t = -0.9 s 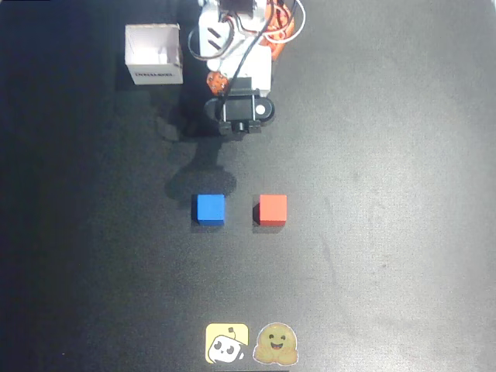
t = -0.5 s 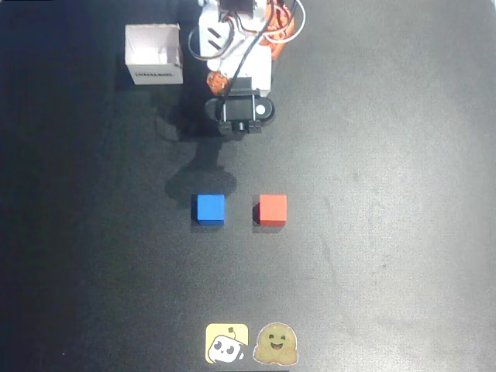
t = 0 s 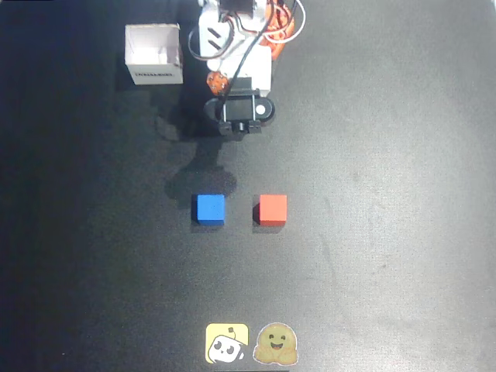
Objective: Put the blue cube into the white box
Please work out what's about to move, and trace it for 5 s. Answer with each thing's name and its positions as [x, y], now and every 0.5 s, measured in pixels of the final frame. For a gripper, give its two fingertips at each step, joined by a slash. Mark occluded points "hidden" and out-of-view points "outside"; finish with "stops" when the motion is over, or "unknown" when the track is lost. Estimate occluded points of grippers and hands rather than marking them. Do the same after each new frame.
blue cube: [211, 209] [211, 209] [211, 209] [211, 209] [211, 209] [208, 204] [204, 198] [181, 163] [160, 78] [148, 25] [153, 36]
gripper: [235, 133]/[235, 133] [235, 133]/[235, 133] [232, 137]/[232, 137] [221, 185]/[221, 185] [215, 217]/[218, 201] [215, 231]/[218, 212] [214, 234]/[217, 220] [157, 173]/[171, 164] [122, 64]/[140, 63] [123, 24]/[140, 23] [132, 46]/[149, 45]

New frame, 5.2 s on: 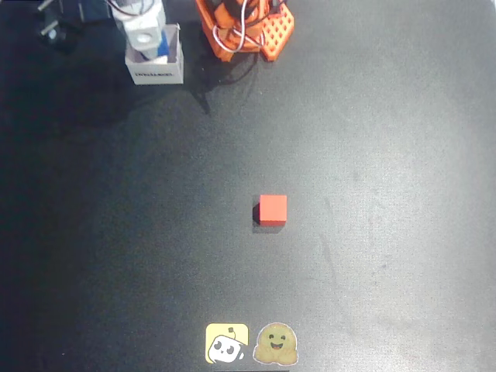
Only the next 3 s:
gripper: [132, 52]/[149, 50] [124, 58]/[149, 56] [122, 68]/[129, 67] [222, 157]/[222, 157] [256, 149]/[256, 149] [251, 141]/[251, 141] [251, 133]/[251, 133]

